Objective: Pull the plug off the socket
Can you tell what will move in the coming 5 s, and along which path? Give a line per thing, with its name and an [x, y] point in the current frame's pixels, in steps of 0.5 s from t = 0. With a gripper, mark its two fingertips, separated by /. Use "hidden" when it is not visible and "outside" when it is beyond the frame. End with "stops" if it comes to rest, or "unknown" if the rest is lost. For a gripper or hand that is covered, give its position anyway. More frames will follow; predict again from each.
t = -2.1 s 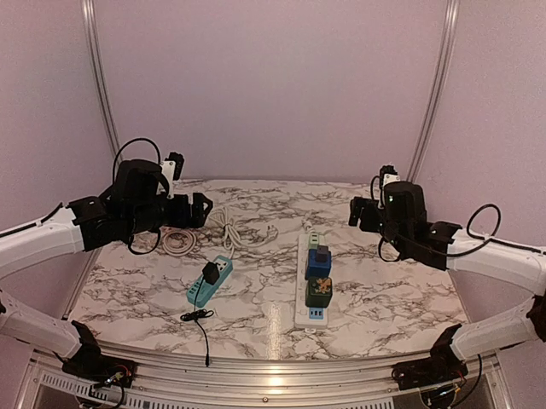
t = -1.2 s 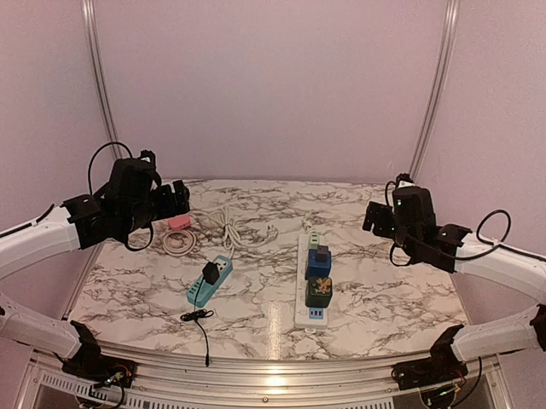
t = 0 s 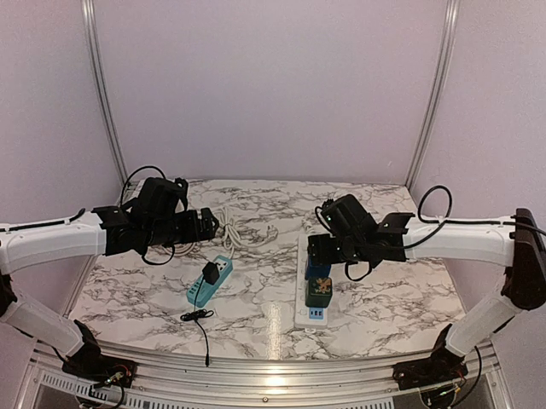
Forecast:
blue cube adapter: [318, 265] [318, 265] [318, 265] [317, 265] [305, 268] [301, 270] stops
white power strip: [311, 281] [311, 281] [311, 281] [310, 281] [301, 284] stops
robot's left gripper: [187, 230]/[218, 224] [199, 239]/[230, 235] [210, 242]/[240, 239] [218, 243]/[247, 240] [219, 243]/[247, 239] [224, 247]/[250, 242] [254, 257]/[261, 254] [283, 263]/[286, 262] [294, 255]/[294, 255] stops
robot's right gripper: [309, 250]/[339, 246] [315, 248]/[335, 248] [314, 253]/[329, 253] [314, 255]/[323, 255] [301, 259]/[311, 258] [295, 261]/[305, 259] [293, 261]/[308, 258] [299, 260]/[308, 258] stops

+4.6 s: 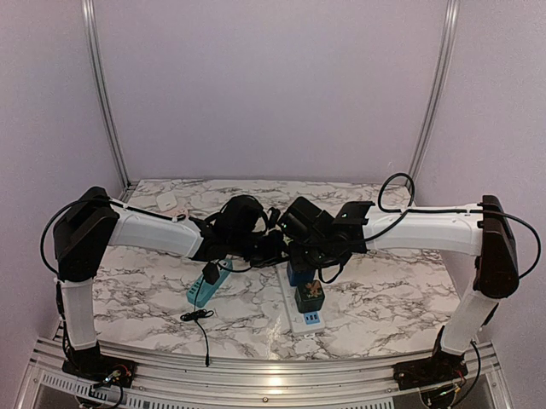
small gray plug: hidden hidden hidden hidden [352, 238] [356, 235] [359, 237] [361, 245] [363, 251] hidden hidden
robot's left gripper: [294, 257]/[294, 257] [293, 258]/[293, 258] [292, 258]/[292, 258] [293, 257]/[293, 257] [297, 242]/[297, 242] [285, 234]/[285, 234] [270, 239]/[270, 239] [265, 241]/[265, 241] [265, 240]/[266, 240] [265, 240]/[265, 240] [272, 245]/[272, 245]
robot's right gripper: [298, 260]/[308, 258] [299, 259]/[308, 257] [305, 243]/[314, 242] [324, 233]/[334, 232] [348, 231]/[356, 231] [356, 234]/[362, 237] [359, 234]/[364, 238] [360, 244]/[366, 248] [362, 248]/[374, 255] [359, 246]/[375, 252] [327, 255]/[348, 257]

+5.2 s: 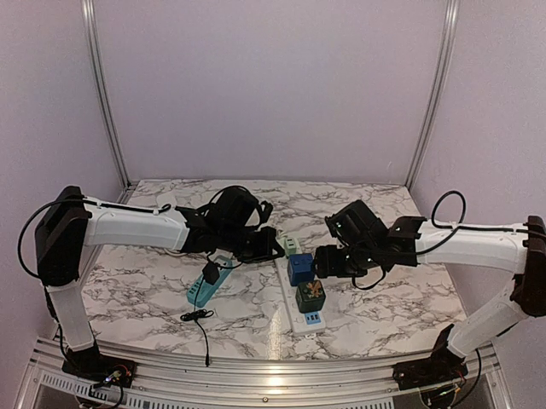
dark green cube adapter: [310, 296] [310, 296] [310, 296] [310, 296] [310, 296] [311, 294] [316, 285] [345, 268] [366, 238] [369, 230] [366, 229]
robot's left gripper: [283, 254]/[283, 254] [303, 255]/[303, 255] [306, 267]/[306, 267] [305, 267]/[306, 267] [305, 267]/[305, 267] [304, 267]/[304, 267] [305, 266]/[305, 266] [306, 265]/[306, 265] [303, 262]/[303, 262] [303, 250]/[303, 250] [297, 237]/[298, 237]
robot's right gripper: [312, 267]/[335, 267] [302, 285]/[332, 282] [299, 304]/[329, 297] [298, 296]/[321, 291] [298, 296]/[320, 291] [299, 295]/[320, 290] [303, 283]/[325, 279] [341, 264]/[362, 265] [361, 231]/[378, 238] [380, 214]/[391, 225] [367, 217]/[376, 229]

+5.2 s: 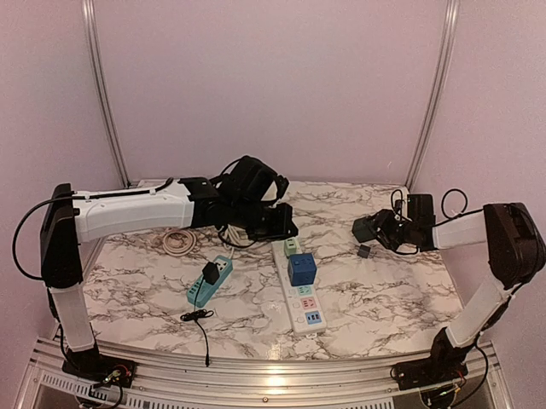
dark green cube adapter: [365, 229] [371, 233] [379, 240] [389, 242] [393, 243] [391, 242] [392, 243] [397, 249] stops
robot's left gripper: [295, 233]/[296, 233] [293, 228]/[294, 228] [283, 226]/[285, 226] [282, 225]/[284, 224] [276, 231]/[278, 230] [276, 227]/[278, 227] [277, 227]/[279, 226] [276, 229]/[278, 229] [275, 233]/[276, 232] [263, 245]/[265, 245] [254, 249]/[256, 249]
robot's right gripper: [365, 221]/[373, 233] [369, 223]/[377, 235] [379, 231]/[386, 244] [393, 231]/[403, 249] [401, 229]/[416, 248] [397, 238]/[413, 255] [395, 222]/[411, 239] [397, 235]/[414, 251] [396, 238]/[415, 252] [354, 235]/[378, 240] [300, 250]/[327, 247]

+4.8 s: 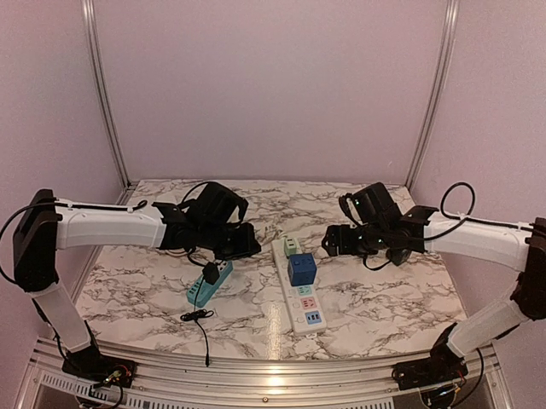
blue cube adapter: [301, 269] [301, 269] [301, 269] [301, 272] [300, 277] [300, 280] [301, 281] [301, 281] [303, 271] [310, 263] [352, 265]
white power strip: [299, 285] [299, 285] [299, 285] [299, 288] [299, 293] [300, 295] stops
robot's left gripper: [257, 249]/[259, 249] [254, 246]/[256, 245] [265, 251]/[267, 251] [273, 257]/[275, 257] [282, 266]/[282, 266] [281, 268]/[281, 268] [284, 270]/[284, 270] [283, 271]/[283, 271] [282, 271]/[282, 271] [282, 271]/[282, 271] [275, 273]/[275, 273]
robot's right gripper: [322, 243]/[349, 244] [287, 266]/[313, 260] [291, 273]/[314, 267] [290, 277]/[310, 271] [290, 282]/[311, 276] [291, 284]/[312, 278] [291, 284]/[313, 278] [292, 284]/[313, 278] [293, 280]/[315, 274] [300, 260]/[322, 256] [349, 262]/[368, 265]

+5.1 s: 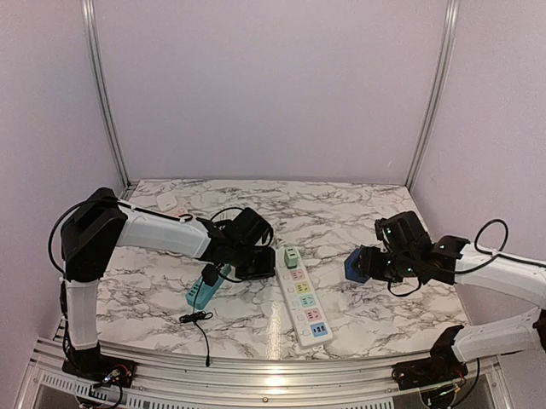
blue cube adapter: [358, 265] [366, 279] [369, 281] [371, 283] [375, 284] [379, 286] stops
robot's left gripper: [273, 274]/[273, 274] [272, 269]/[272, 269] [271, 270]/[271, 270] [271, 270]/[271, 270] [271, 269]/[271, 269] [271, 269]/[271, 269] [268, 266]/[268, 266] [252, 263]/[252, 263] [248, 261]/[248, 261] [266, 249]/[266, 249] [273, 249]/[273, 249]
robot's right gripper: [353, 264]/[371, 268] [365, 274]/[376, 283] [369, 276]/[379, 287] [372, 277]/[387, 291] [380, 281]/[396, 294] [381, 258]/[400, 268] [348, 247]/[371, 251] [303, 249]/[324, 247] [282, 252]/[298, 249] [285, 250]/[297, 248] [284, 256]/[296, 253]

